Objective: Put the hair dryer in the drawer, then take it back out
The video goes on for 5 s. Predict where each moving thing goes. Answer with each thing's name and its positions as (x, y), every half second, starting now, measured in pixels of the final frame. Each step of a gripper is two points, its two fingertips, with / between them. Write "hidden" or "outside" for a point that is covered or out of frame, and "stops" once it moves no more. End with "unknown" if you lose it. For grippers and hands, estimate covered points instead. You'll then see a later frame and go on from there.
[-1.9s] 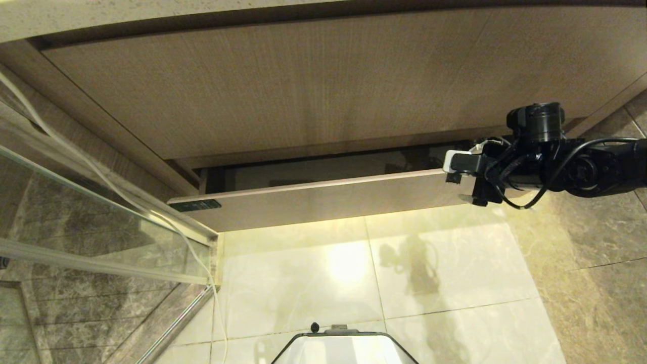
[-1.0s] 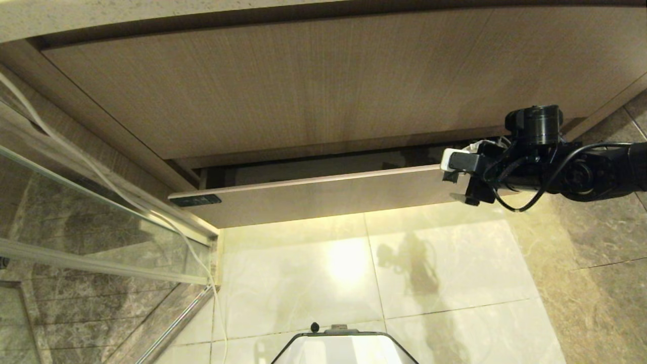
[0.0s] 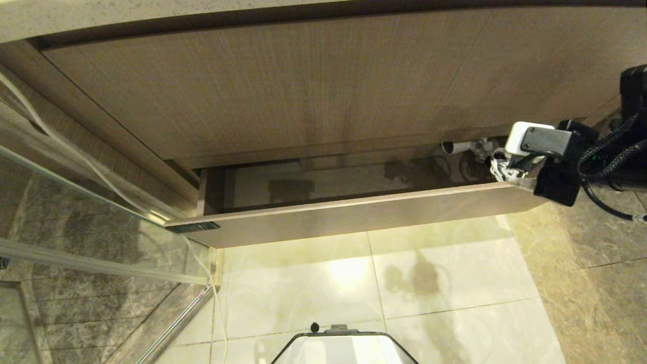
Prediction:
light wooden drawer: (357, 193) (366, 203) (374, 214) (381, 227) (387, 238) (389, 243) stops
white hair dryer with cord: (482, 157) (490, 170) (498, 185) (506, 201) (512, 216) (515, 222) (516, 222) (516, 223) (514, 224) (513, 223) (519, 215)
robot's right gripper: (505, 176)/(516, 142) (556, 157)/(557, 155) (590, 181)/(591, 180) (572, 196)/(573, 195) (548, 218)/(578, 207) (522, 227)/(561, 216) (511, 233)/(550, 223) (499, 238)/(536, 228) (497, 239)/(528, 230) (504, 235)/(521, 230) (510, 222)/(526, 217)

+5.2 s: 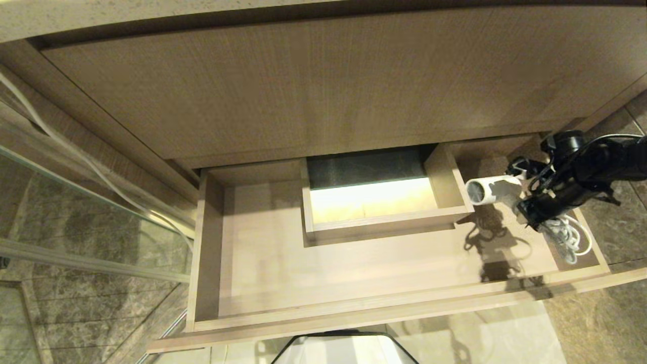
light wooden drawer: (389, 245) (389, 245) (389, 245) (389, 245) (389, 245) (389, 245) (389, 245) (362, 248) (331, 251) (318, 253) (349, 248)
white hair dryer with cord: (524, 209) (562, 201) (629, 221) (646, 191) (643, 120) (641, 76) hidden hidden hidden hidden hidden
robot's right gripper: (519, 218)/(535, 211) (572, 215)/(587, 201) outside outside outside outside outside outside outside outside outside

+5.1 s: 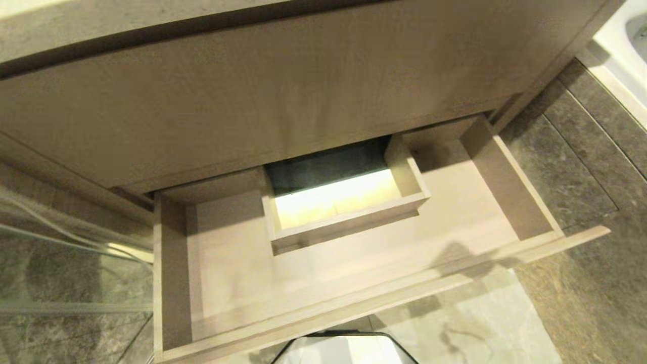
light wooden drawer: (353, 248) (419, 246) (462, 266) (464, 268) (456, 273) (448, 278) (445, 280) (445, 284) (452, 304) (453, 315) (453, 315)
white hair dryer with cord: hidden hidden (645, 53) (646, 53) hidden hidden (644, 46) (646, 44) hidden hidden (629, 51)

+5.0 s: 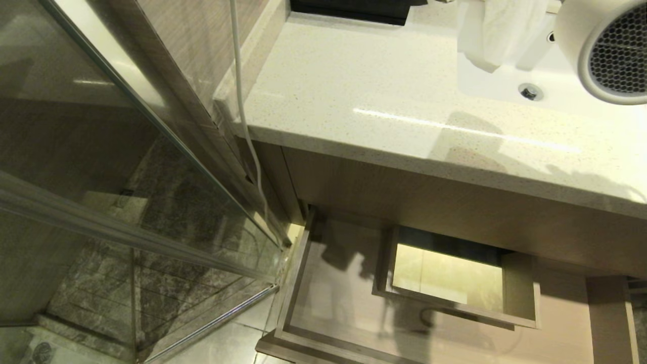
light wooden drawer: (453, 315) (453, 315) (453, 315) (453, 315) (453, 315) (453, 315) (453, 315) (453, 315) (453, 315) (433, 308) (400, 298)
white hair dryer with cord: (629, 51) (569, 57) (521, 65) (493, 77) (477, 84) (473, 88) (472, 88) (472, 88) (472, 88) (411, 84) (303, 86)
robot's right gripper: outside (557, 89)/(566, 69) (493, 83)/(509, 67) (479, 96)/(496, 80) (470, 106)/(493, 84) (473, 103)/(507, 71) (533, 100)/(562, 70) outside outside outside outside

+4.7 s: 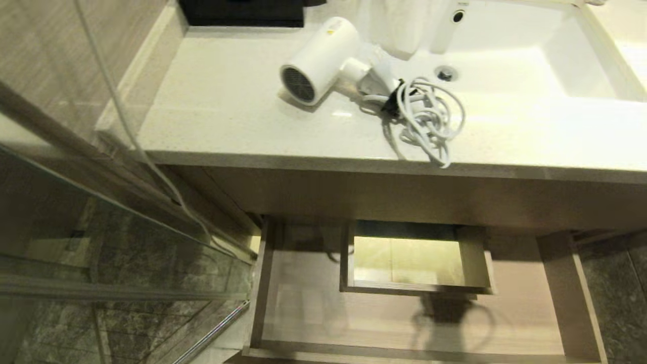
light wooden drawer: (418, 302) (384, 294) (381, 285) (380, 277) (376, 261) (372, 246) (376, 242) (382, 238) (386, 239) (390, 244) (391, 248)
white hair dryer with cord: (363, 81) (250, 90) (245, 80) (248, 69) (254, 50) (258, 28) (265, 9) (306, 1) hidden hidden hidden

